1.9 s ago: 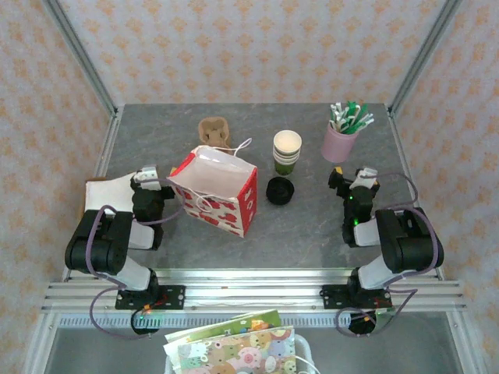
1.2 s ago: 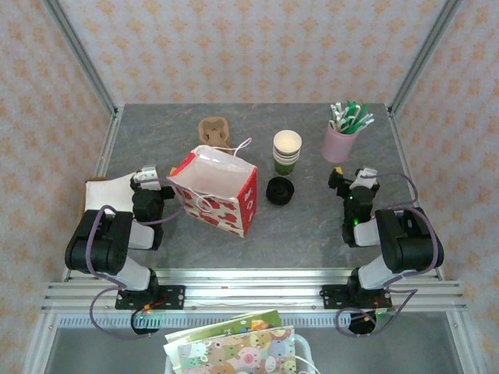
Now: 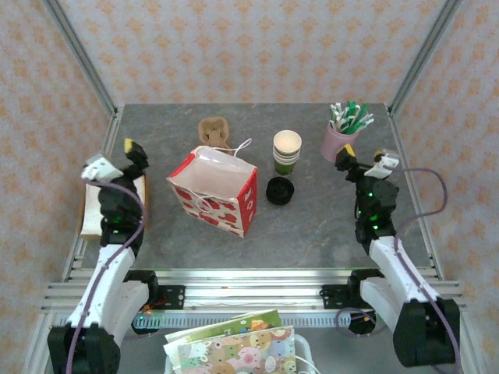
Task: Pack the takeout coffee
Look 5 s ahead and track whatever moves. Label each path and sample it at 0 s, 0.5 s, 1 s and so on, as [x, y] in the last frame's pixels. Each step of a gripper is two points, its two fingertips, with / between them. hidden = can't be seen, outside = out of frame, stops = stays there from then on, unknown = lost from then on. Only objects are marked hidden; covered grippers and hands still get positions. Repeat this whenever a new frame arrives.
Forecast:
red and white paper bag: [214, 191] [214, 191] [214, 191] [215, 192] [216, 193] [215, 194] [211, 193] [203, 189] stops
robot's left gripper: [98, 157]/[126, 141] [69, 160]/[76, 132] [144, 171]/[161, 146] [193, 216]/[214, 194] [203, 217]/[213, 199] [189, 193]/[192, 188] [183, 190]/[183, 190] [175, 185]/[178, 183] [164, 175]/[185, 158] [179, 122]/[205, 111] [226, 119]/[253, 119]
robot's right gripper: [349, 146]/[376, 153] [352, 112]/[369, 132] [304, 117]/[331, 129] [276, 131]/[308, 133] [274, 140]/[306, 140] [275, 140]/[307, 140] [278, 140]/[310, 141] [285, 142]/[315, 148] [285, 136]/[313, 144] [289, 135]/[314, 142] [290, 141]/[307, 145]

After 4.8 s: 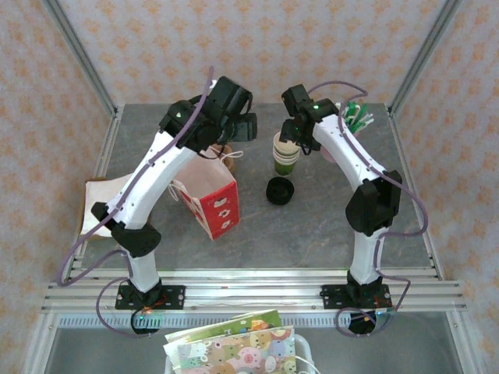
green paper cup: [287, 149] [287, 149] [287, 149] [287, 149] [287, 149] [287, 149] [286, 149] [286, 149] [286, 148] [286, 147] [286, 133]
robot's left gripper: [220, 125]/[246, 124] [231, 119]/[258, 123] [209, 129]/[237, 126] [153, 154]/[176, 139] [164, 183]/[183, 170] [189, 160]/[213, 148] [209, 144]/[234, 136] [215, 138]/[241, 132] [221, 131]/[248, 125] [221, 130]/[248, 125] [217, 124]/[246, 119]
robot's right gripper: [289, 139]/[310, 144] [290, 142]/[306, 145] [287, 132]/[304, 136] [242, 121]/[264, 121] [232, 121]/[256, 120] [287, 138]/[307, 142] [294, 141]/[307, 144] [297, 142]/[302, 143] [298, 142]/[302, 143] [300, 141]/[300, 141] [301, 128]/[301, 128]

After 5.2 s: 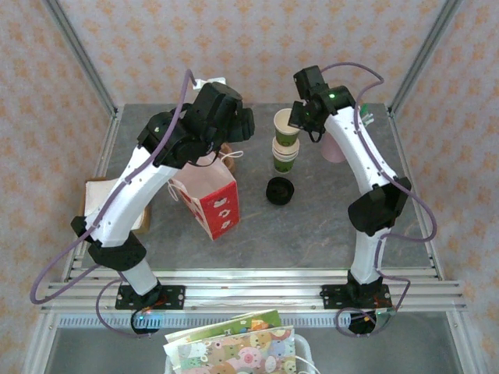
green paper cup: [287, 129] [288, 143] [287, 191] [284, 219] stops
robot's left gripper: [215, 121]/[244, 118] [195, 116]/[226, 116] [215, 141]/[242, 163] [222, 149]/[248, 179] [199, 137]/[234, 158] [191, 131]/[231, 139] [194, 149]/[212, 132] [223, 158]/[235, 144] [212, 162]/[224, 148] [207, 157]/[216, 148] [203, 153]/[203, 153]
robot's right gripper: [302, 123]/[303, 123] [307, 139]/[307, 139] [297, 198]/[297, 198] [298, 211]/[298, 211] [296, 211]/[298, 210] [297, 212]/[304, 212] [292, 180]/[311, 180] [296, 176]/[317, 175] [293, 173]/[315, 173] stops

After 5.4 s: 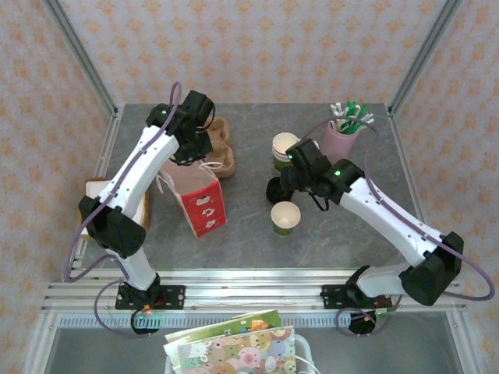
red and white paper bag: [191, 189] [185, 194] [180, 194] stops
green paper cup: [285, 218] [285, 218] [285, 218] [285, 218] [285, 218] [285, 218] [279, 218] [273, 219] [267, 219] stops
robot's left gripper: [197, 157]/[197, 157] [195, 166]/[195, 165] [185, 150]/[205, 144] [173, 116]/[201, 112] [203, 134]/[230, 141] [190, 127]/[219, 134] [180, 129]/[213, 136] [175, 128]/[209, 135] [167, 121]/[204, 126] [189, 107]/[222, 105] [206, 121]/[235, 118]
robot's right gripper: [288, 177]/[310, 176] [282, 180]/[303, 179] [272, 182]/[293, 181] [272, 187]/[293, 184] [269, 208]/[284, 204] [272, 223]/[280, 221] [271, 221]/[273, 220] [253, 222]/[257, 220] [246, 214]/[260, 208] [267, 174]/[284, 172] [266, 190]/[278, 188]

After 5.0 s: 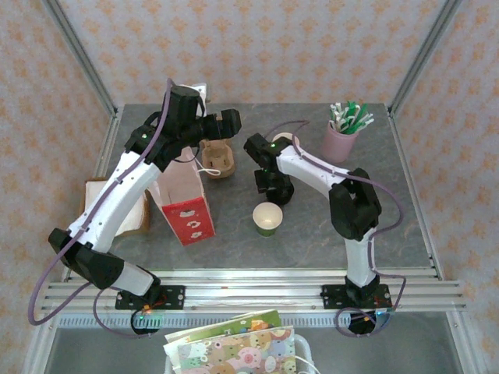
black cup lid: [280, 189] [281, 189] [281, 188] [281, 188] [281, 188] [281, 184] [281, 180] [283, 171] [284, 156] [281, 154] [278, 153]
robot's left gripper: [206, 121]/[235, 118] [208, 122]/[237, 119] [208, 122]/[237, 119] [208, 122]/[237, 119] [211, 124]/[240, 121] [211, 124]/[240, 121] [212, 123]/[241, 120] [209, 114]/[238, 113] [203, 111]/[230, 118] [222, 145]/[242, 170] [239, 152]/[254, 183]
robot's right gripper: [266, 190]/[278, 188] [267, 187]/[273, 186] [269, 189]/[272, 188] [268, 189]/[273, 188] [269, 189]/[272, 188] [270, 188]/[271, 188] [270, 184]/[271, 184] [265, 171]/[267, 170] [279, 150]/[280, 151] [279, 141]/[279, 142] [275, 144]/[276, 145]

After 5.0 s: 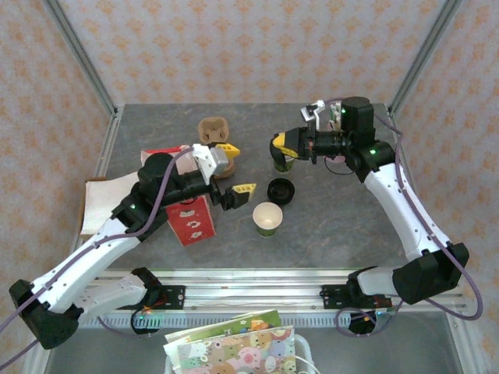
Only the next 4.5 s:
black cup lid: [278, 153] [275, 154] [272, 156] [270, 157] [269, 157] [268, 156] [267, 156] [267, 156] [264, 155] [266, 161]
robot's left gripper: [239, 152]/[255, 183] [255, 149]/[267, 182] [256, 141]/[270, 173] [259, 142]/[273, 173] [264, 143]/[278, 173] [269, 142]/[282, 172] [270, 141]/[283, 168] [270, 144]/[282, 168] [265, 143]/[279, 166] [265, 148]/[280, 170]
robot's right gripper: [275, 144]/[276, 145] [269, 151]/[269, 152] [266, 152]/[266, 152] [266, 150]/[266, 150] [265, 150]/[265, 150] [264, 149]/[264, 149] [264, 149]/[264, 149] [264, 149]/[264, 150] [278, 139]/[280, 146] [304, 136]/[308, 145]

